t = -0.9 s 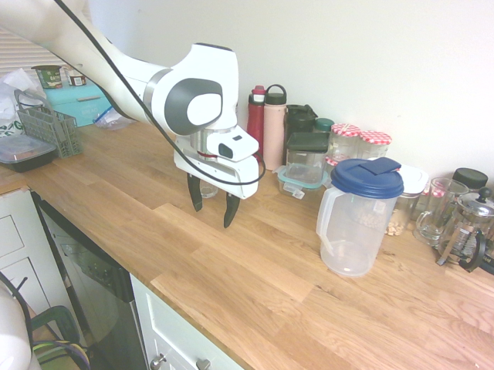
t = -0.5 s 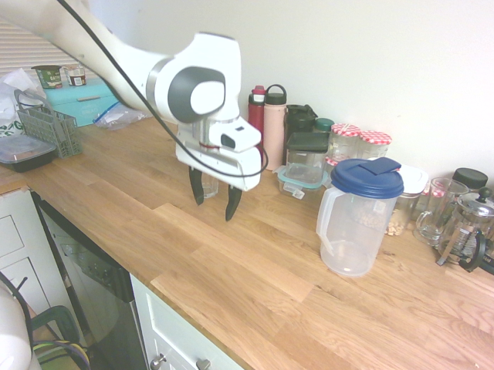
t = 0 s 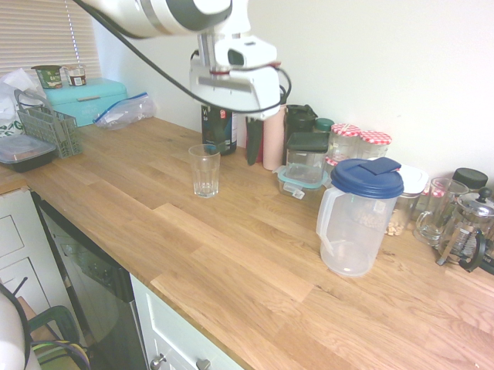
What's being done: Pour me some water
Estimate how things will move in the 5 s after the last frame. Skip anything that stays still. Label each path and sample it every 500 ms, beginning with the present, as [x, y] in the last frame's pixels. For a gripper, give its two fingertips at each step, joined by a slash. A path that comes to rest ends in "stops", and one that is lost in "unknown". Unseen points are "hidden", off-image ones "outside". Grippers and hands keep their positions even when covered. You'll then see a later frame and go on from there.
clear pitcher with blue lid: [357, 216] [357, 216] [357, 216] [357, 216] [358, 215] [359, 212] [344, 184] [296, 141] [244, 139] [230, 144] [239, 147]
gripper: [260, 151]/[232, 140] [311, 150]/[279, 135] [338, 200]/[306, 180] [348, 213]/[317, 193] [342, 211]/[323, 198] [337, 210]/[330, 205] [343, 173]/[339, 172] [286, 129]/[282, 129] [233, 116]/[230, 116] [237, 120]/[234, 121] [245, 118]/[243, 119]

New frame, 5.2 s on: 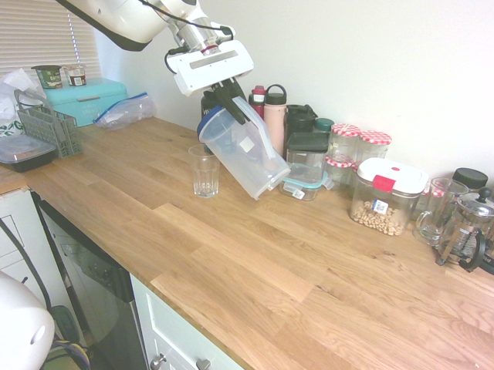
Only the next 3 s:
clear pitcher with blue lid: [243, 148] [242, 146] [235, 129] [244, 123] [275, 147] [309, 176] [343, 206]
gripper: [247, 114]/[245, 115] [246, 112]/[244, 113] [246, 94]/[244, 95] [253, 94]/[250, 94] [298, 148]/[294, 147] [329, 188]/[325, 187] [349, 198]/[346, 196]

